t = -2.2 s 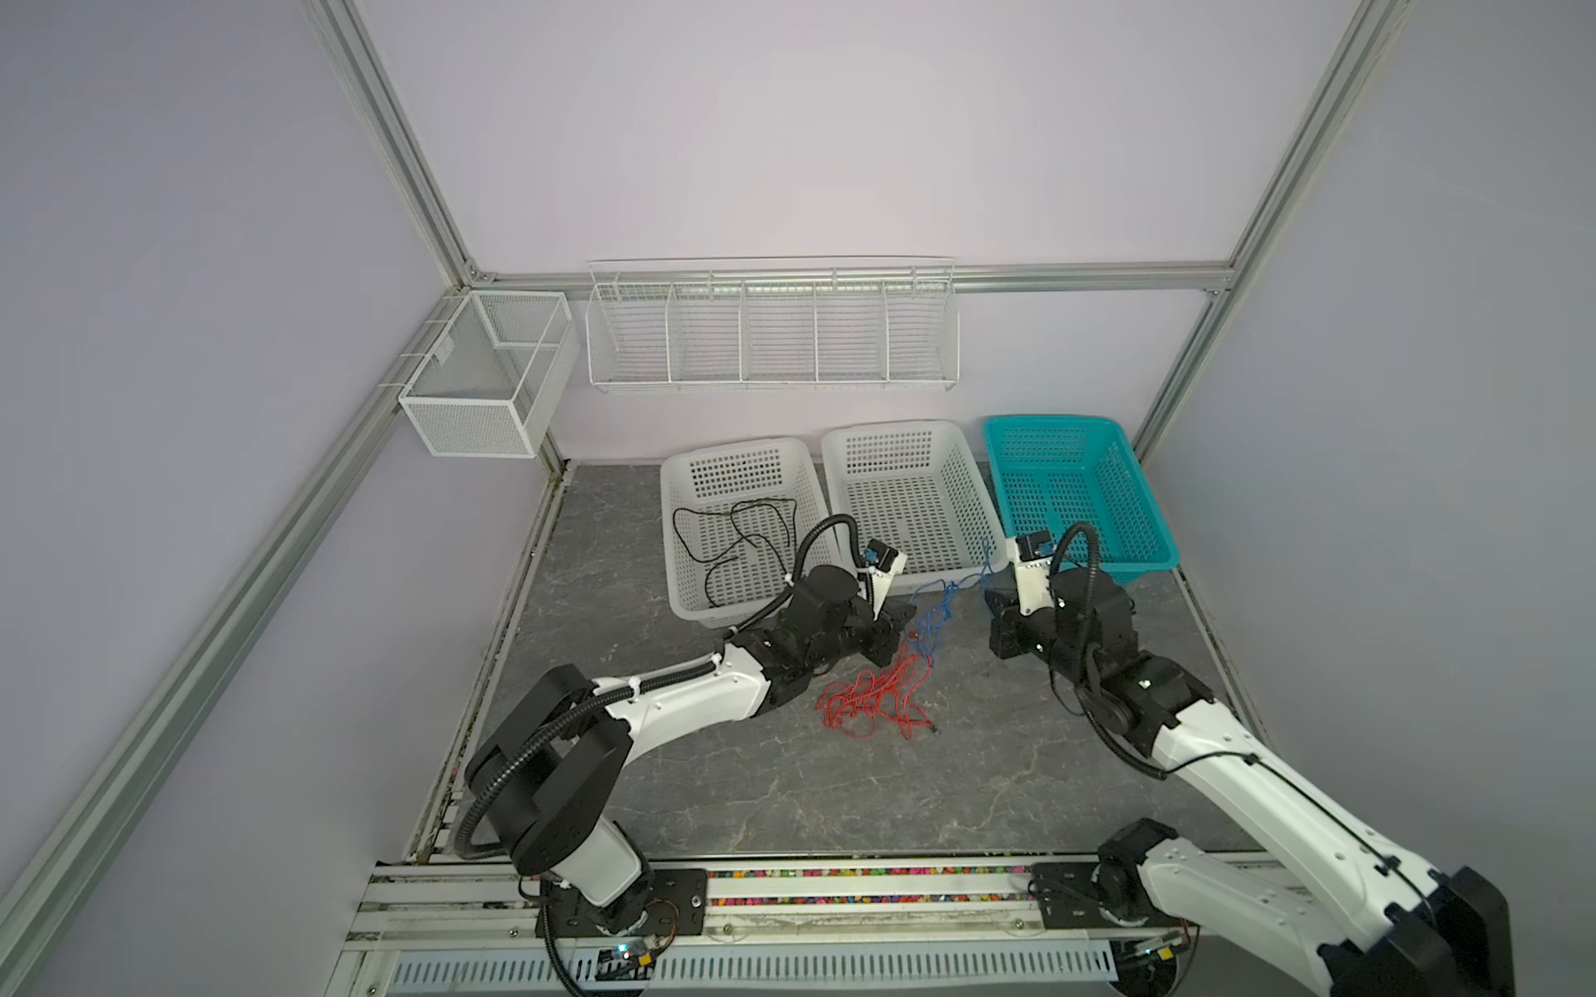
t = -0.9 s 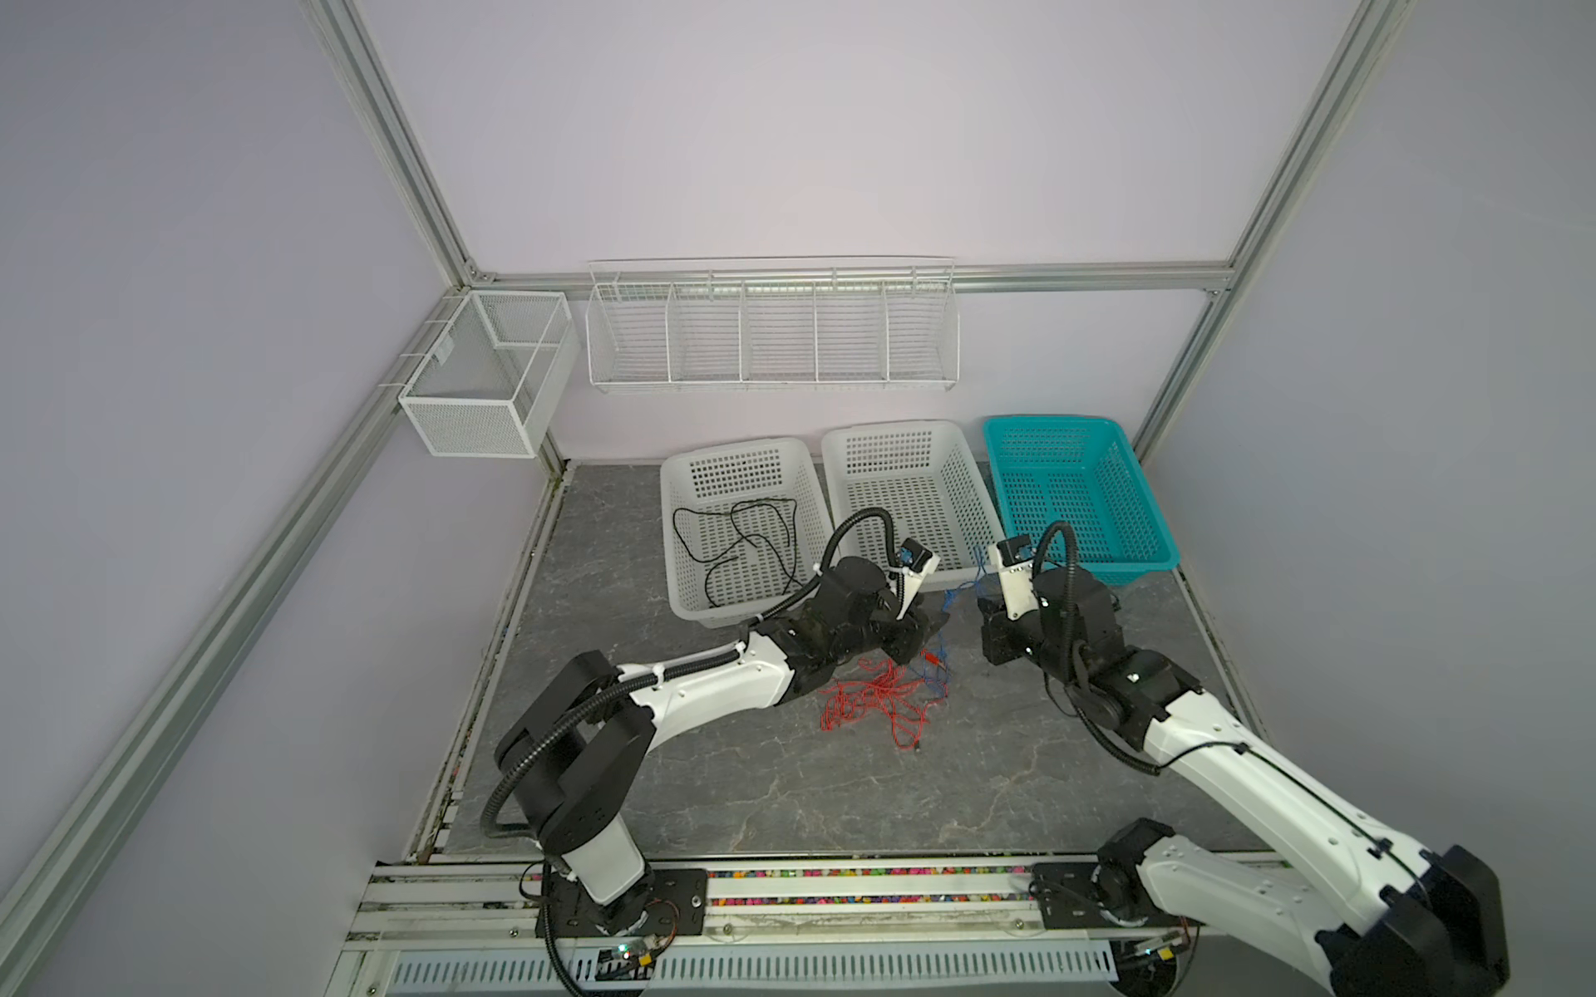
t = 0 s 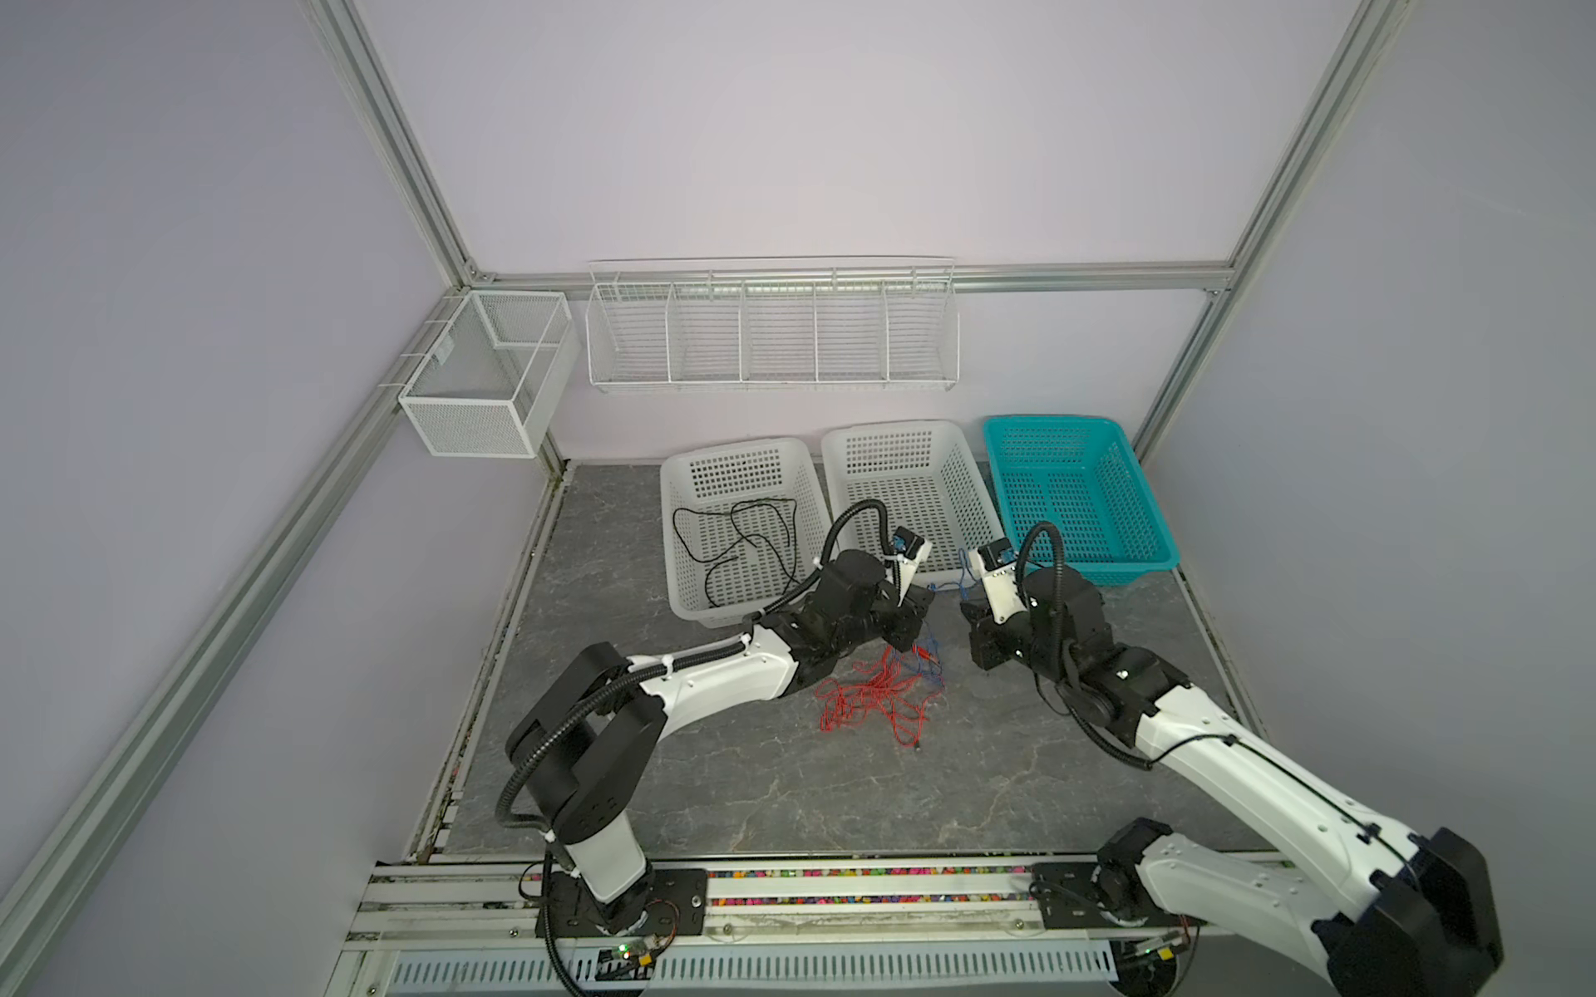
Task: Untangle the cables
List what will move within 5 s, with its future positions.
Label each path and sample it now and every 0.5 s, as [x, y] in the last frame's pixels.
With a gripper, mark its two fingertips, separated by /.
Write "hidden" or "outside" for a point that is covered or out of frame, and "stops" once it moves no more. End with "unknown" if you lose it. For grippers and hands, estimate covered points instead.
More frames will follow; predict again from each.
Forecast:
red cable: [880, 693] [864, 691] [847, 689] stops
blue cable: [930, 638] [914, 637] [897, 636] [896, 632] [907, 627] [915, 621] [915, 618] [917, 612] stops
robot's left gripper: [929, 594]/[931, 595] [915, 584]/[917, 585] [898, 580]/[900, 581] [893, 575]/[895, 576] [837, 541]/[839, 541] [868, 570]/[886, 575] [895, 597]/[913, 606] [910, 601]/[929, 613] [916, 599]/[917, 599] stops
robot's right gripper: [962, 607]/[965, 606] [956, 610]/[959, 609] [919, 628]/[921, 626] [938, 627]/[941, 626] [960, 649]/[963, 648] [960, 610]/[963, 609] [960, 612]/[963, 611] [947, 606]/[950, 605] stops

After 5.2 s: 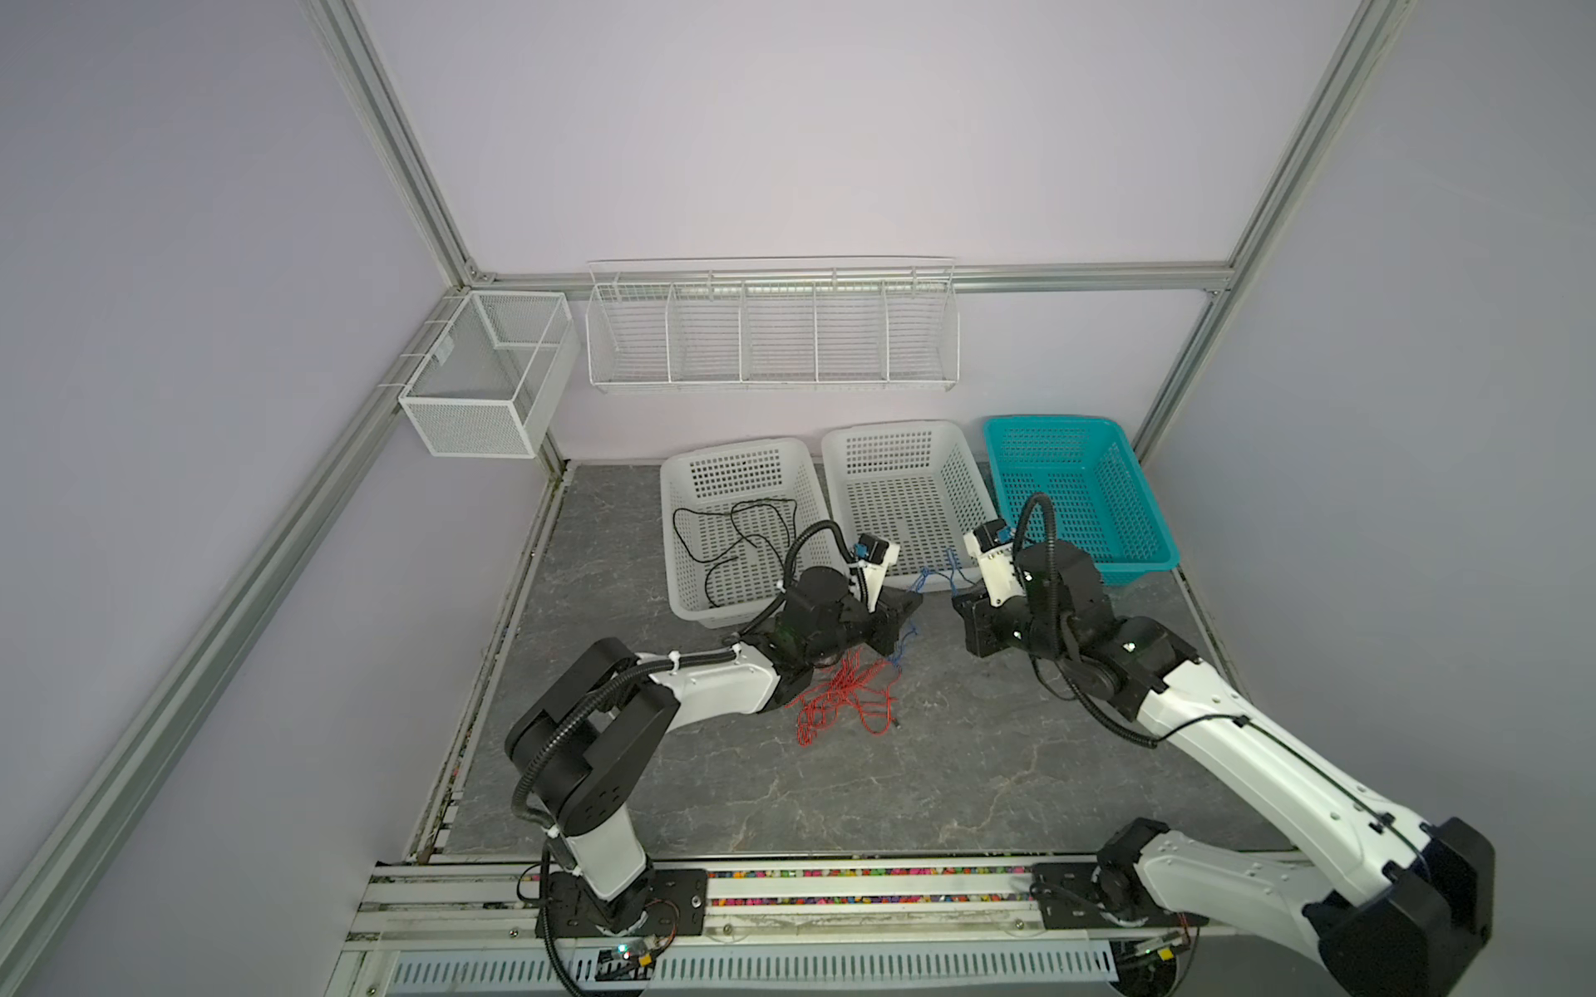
red cable: [845, 693] [845, 693] [845, 693] [845, 693] [852, 691] [853, 690] [853, 690] [853, 690] [846, 685] [810, 679] [807, 678]
robot's left gripper: [917, 598]/[919, 599] [913, 616]/[915, 617] [902, 619]/[913, 627] [889, 601]/[910, 616] [872, 624]/[892, 641] [879, 616]/[897, 633] [890, 614]/[905, 628] [908, 612]/[909, 613] [890, 595]/[892, 596] stops
robot's right gripper: [955, 601]/[958, 600] [976, 606]/[980, 605] [957, 614]/[962, 612] [958, 613]/[960, 612] [956, 608]/[958, 607] [945, 612]/[947, 611] [943, 611]/[946, 610] [940, 607]/[942, 606] [915, 619]/[917, 618] [910, 625]/[914, 623] [913, 622]/[945, 602]

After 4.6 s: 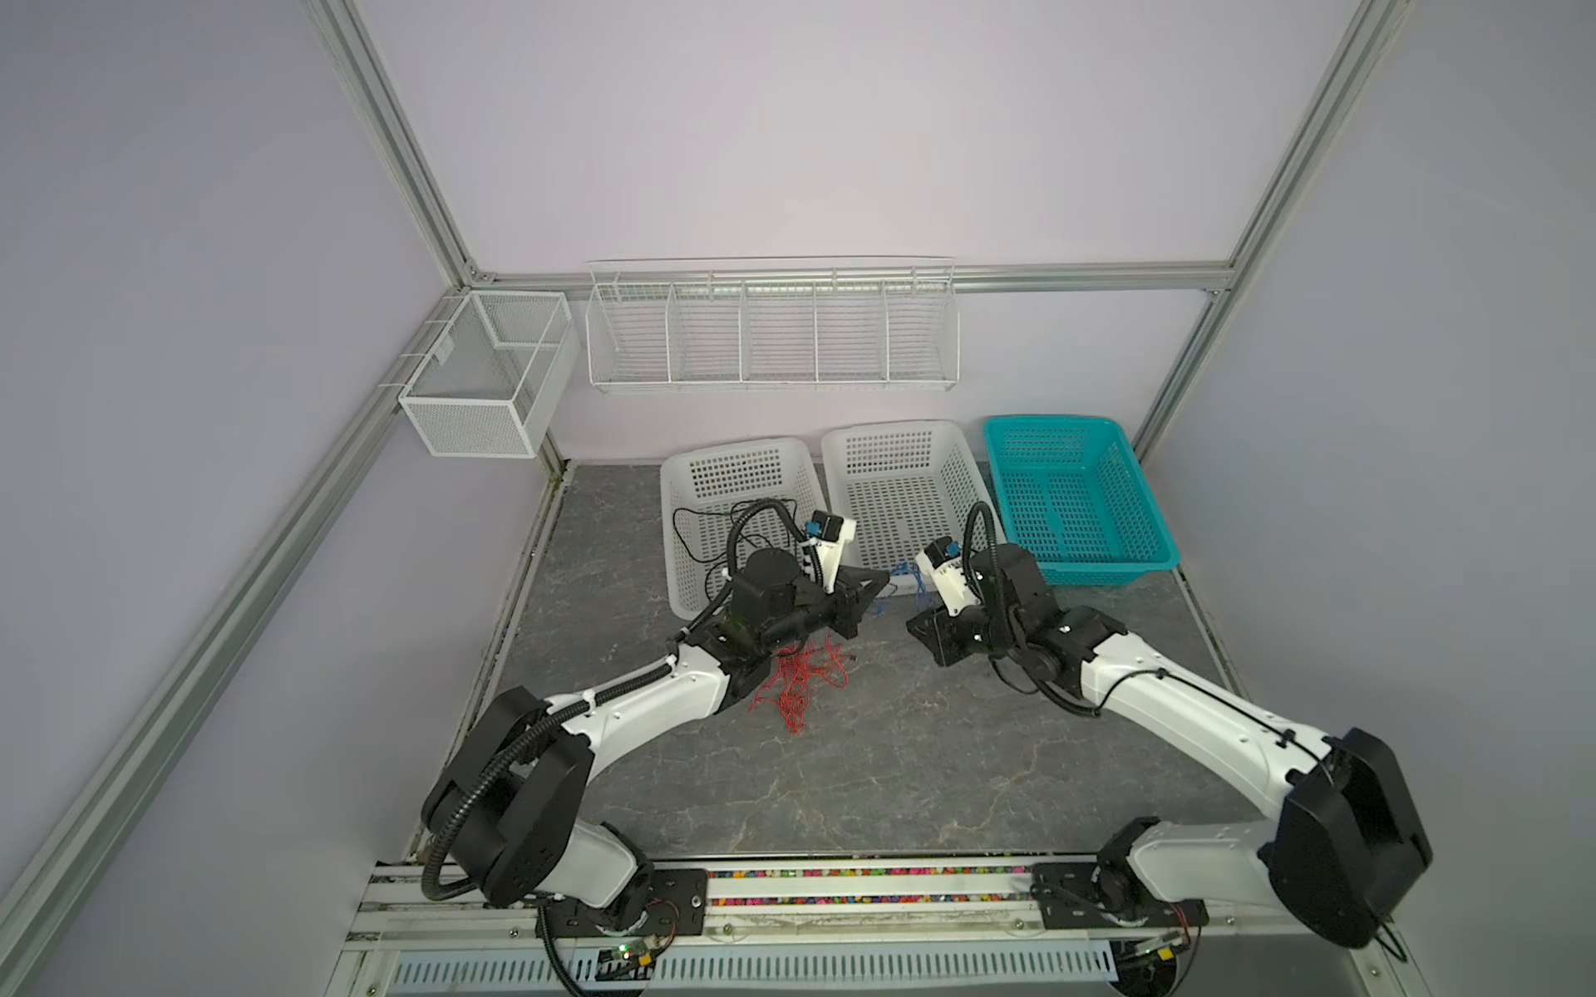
red cable: [801, 678] [808, 678] [808, 678] [810, 678] [834, 671] [868, 660] [880, 659] [898, 661] [915, 663] stops
blue cable: [898, 593] [919, 612] [925, 631] [926, 624] [926, 599] [928, 578] [937, 578] [943, 578] [949, 578] [971, 586] [994, 613]
robot's left gripper: [885, 577]/[886, 578] [890, 585]/[892, 585] [901, 595]/[903, 596] [905, 586]/[906, 587] [885, 582]/[904, 596] [859, 604]/[884, 621] [884, 634]/[908, 647] [908, 612]/[924, 620] [922, 619]/[923, 620] [908, 611]/[909, 612] [847, 599]/[849, 600]
robot's right gripper: [907, 627]/[916, 623] [916, 619]/[956, 590] [897, 610]/[936, 571] [906, 596]/[911, 591] [929, 581]/[932, 579] [942, 582]/[945, 580] [948, 581]/[951, 579] [950, 578]/[954, 577] [955, 575]/[958, 574] [1000, 570]/[1004, 569] [1028, 618]/[1032, 618]

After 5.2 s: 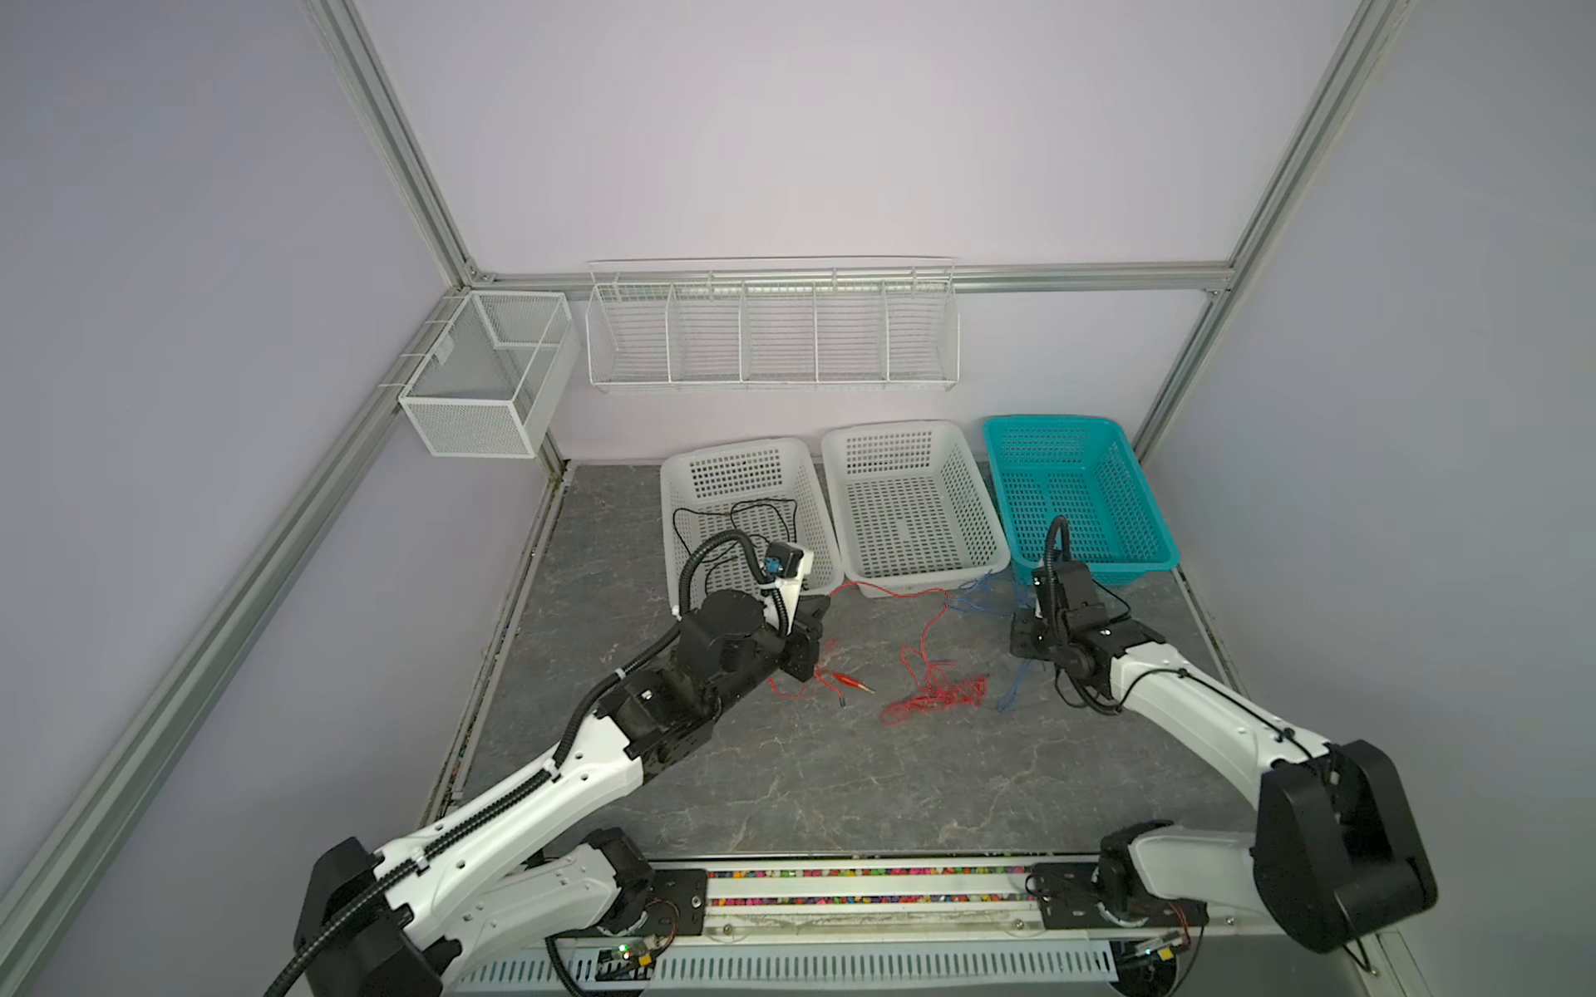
red cable: [915, 673] [896, 672] [877, 671] [848, 685] [846, 690] [847, 690] [852, 684] [851, 667] [884, 657] [903, 654] [909, 653]
blue cable: [1002, 623] [976, 632] [949, 640] [898, 648] [896, 650] [895, 651] [901, 653] [903, 655] [927, 656] [945, 660] [952, 661]
robot's left gripper: [822, 599]/[824, 600] [763, 574]/[765, 575] [779, 573]/[781, 574] [813, 578]/[815, 579] [845, 590]/[847, 591] [865, 595]/[866, 597] [845, 583]/[868, 601] [796, 584]/[837, 611] [781, 616]/[823, 643] [824, 619]/[859, 647] [863, 597]/[890, 620]
robot's right gripper: [1031, 627]/[1035, 628] [1035, 640]/[1039, 641] [1009, 643]/[1022, 644] [970, 614]/[1005, 609] [906, 602]/[935, 574] [874, 594]/[888, 575] [890, 577]/[891, 575] [913, 576]/[915, 574] [938, 573]/[941, 571] stops

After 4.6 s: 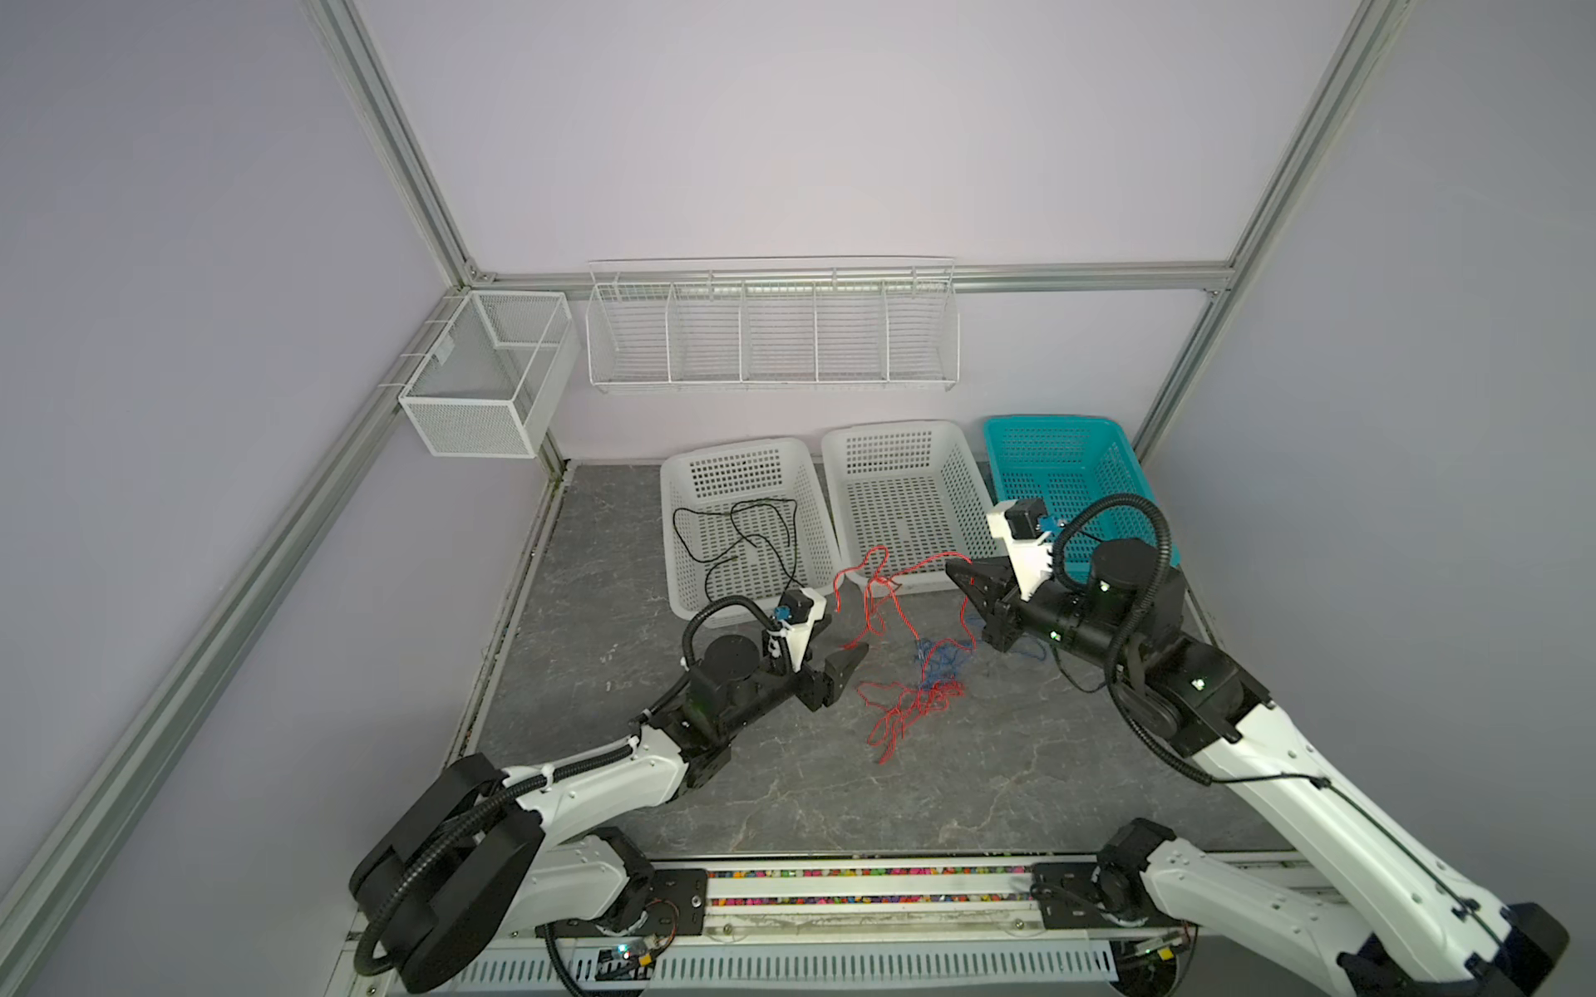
red cable: [905, 653] [910, 653] [920, 643] [938, 646] [940, 648] [928, 653] [925, 656] [928, 651] stops
robot's left gripper: [832, 619]/[865, 647] [872, 598]/[891, 614] [864, 592]/[865, 594] [793, 581]/[796, 582] [711, 579]/[714, 580] [758, 583]/[761, 584] [804, 588]/[827, 600] [860, 605]/[880, 623] [896, 583]/[915, 601] [909, 592]/[919, 602] [915, 589]/[917, 590]
robot's right gripper: [947, 567]/[949, 565] [949, 566]/[951, 564] [986, 557]/[989, 555] [1029, 579]/[1031, 579] [1038, 597]/[1041, 597] [1006, 594]/[1009, 594] [995, 590]/[997, 590] [995, 580]/[997, 580] [994, 580]/[996, 579] [991, 579]/[993, 578] [1006, 572]/[1008, 572]

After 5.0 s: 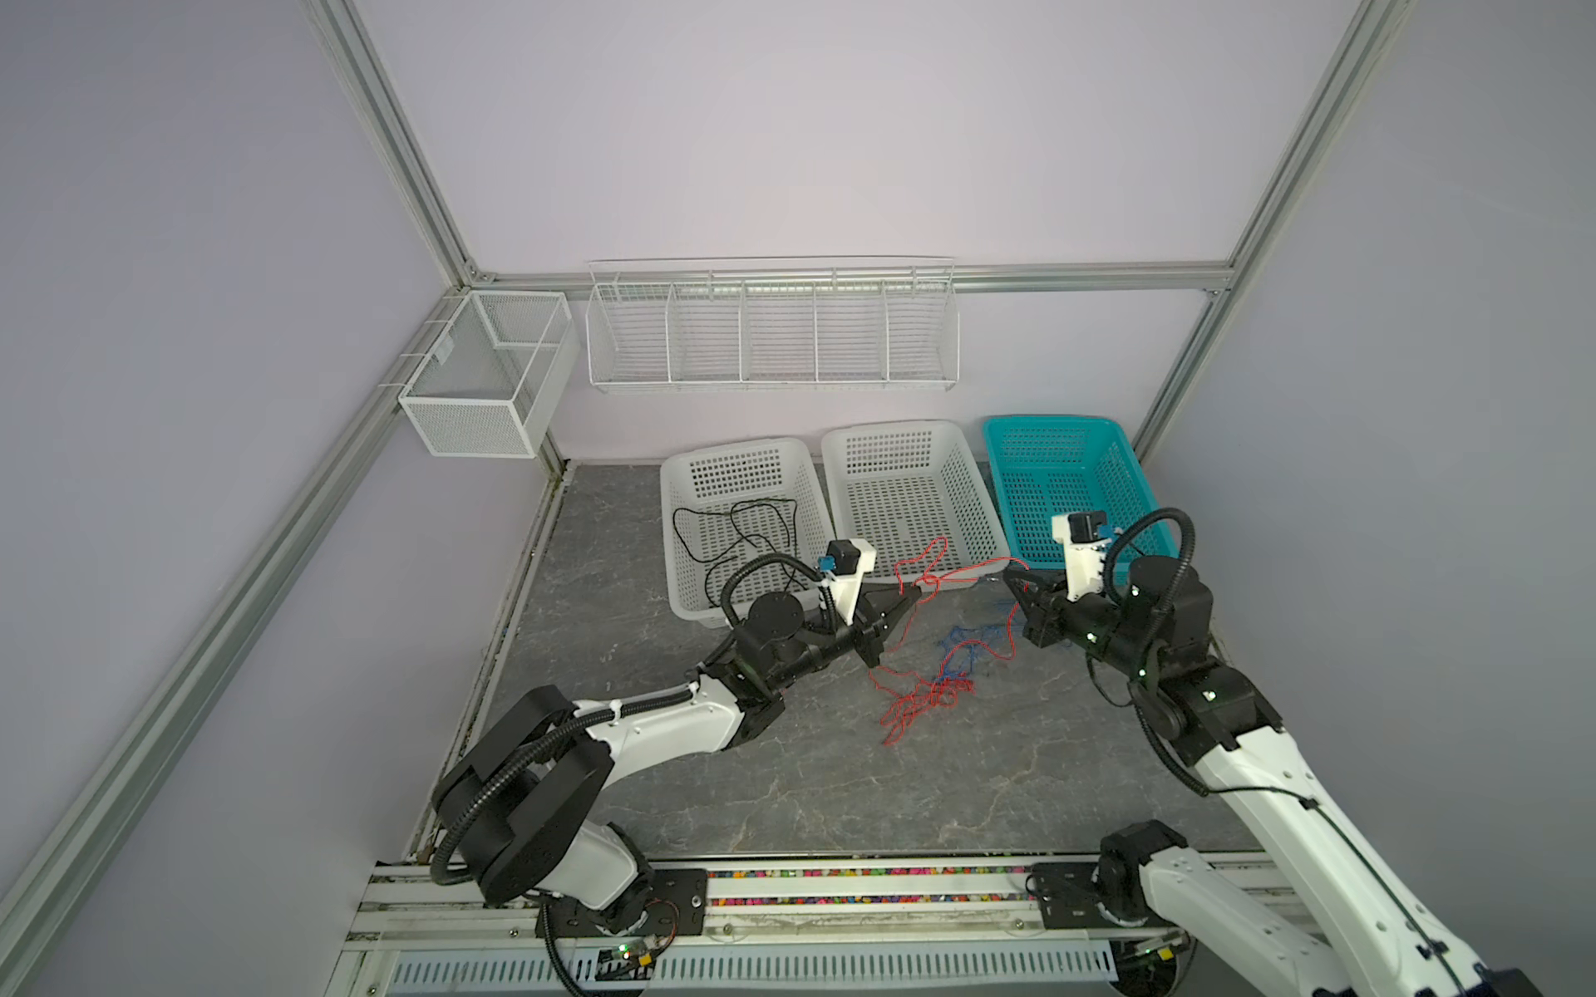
red cable: [935, 641] [930, 656] [925, 656] [927, 636] [931, 629] [936, 629] [941, 630] [944, 637] [948, 639] [967, 623] [979, 585]
blue cable: [970, 648] [982, 643] [985, 643] [983, 640] [983, 639] [984, 641] [985, 642] [988, 643] [993, 645] [1017, 638] [1038, 633]
robot's left gripper: [915, 589]/[917, 590] [857, 579]/[859, 580] [810, 561]/[813, 562] [849, 449]/[852, 450] [896, 351]/[898, 353] [913, 281]/[916, 282] [930, 333]/[932, 334] [919, 448]/[920, 448] [892, 493]/[906, 498] [864, 497]/[918, 518] [896, 551]/[942, 584]
robot's right gripper: [1006, 572]/[1008, 572] [1046, 582]/[1048, 582] [1056, 585]/[1059, 586] [1046, 592]/[1049, 592] [1048, 610]/[1051, 611] [1057, 616]/[1060, 617] [1055, 623]/[1058, 623] [1058, 619]/[1061, 620] [1069, 603]/[1072, 603] [1080, 564]/[1083, 565] [1068, 518]/[1071, 518]

